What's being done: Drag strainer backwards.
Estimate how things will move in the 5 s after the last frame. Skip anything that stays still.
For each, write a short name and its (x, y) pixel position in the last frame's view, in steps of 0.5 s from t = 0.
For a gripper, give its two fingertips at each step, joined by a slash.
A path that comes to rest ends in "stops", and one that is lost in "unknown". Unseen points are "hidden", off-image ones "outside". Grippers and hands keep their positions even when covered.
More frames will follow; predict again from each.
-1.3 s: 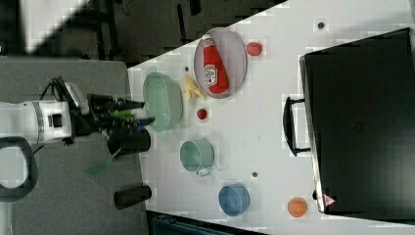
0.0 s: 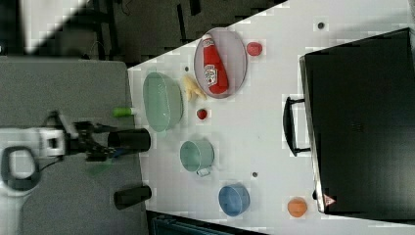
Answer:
green oval strainer: (163, 102) (163, 102) (163, 102) (163, 102) (163, 105) (163, 108) (165, 118) (168, 131) (169, 142) (170, 153) (171, 160)
black robot gripper: (118, 129)/(127, 151) (131, 114)/(136, 137) (148, 102)/(150, 125) (167, 98)/(169, 119) (168, 102)/(169, 124) (170, 107)/(170, 130) (172, 118)/(172, 140) (174, 131)/(175, 154) (176, 144)/(176, 167) (176, 155)/(176, 177) (173, 162)/(173, 184)

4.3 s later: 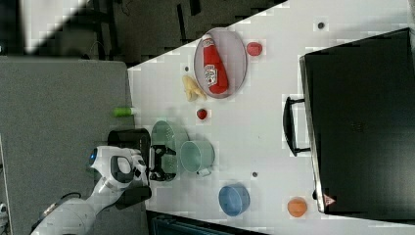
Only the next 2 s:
green oval strainer: (170, 150) (171, 157) (172, 164) stops
black robot gripper: (176, 153)/(176, 175) (174, 159)/(174, 181) (172, 166)/(172, 187) (131, 151)/(136, 175) (103, 140)/(112, 165)

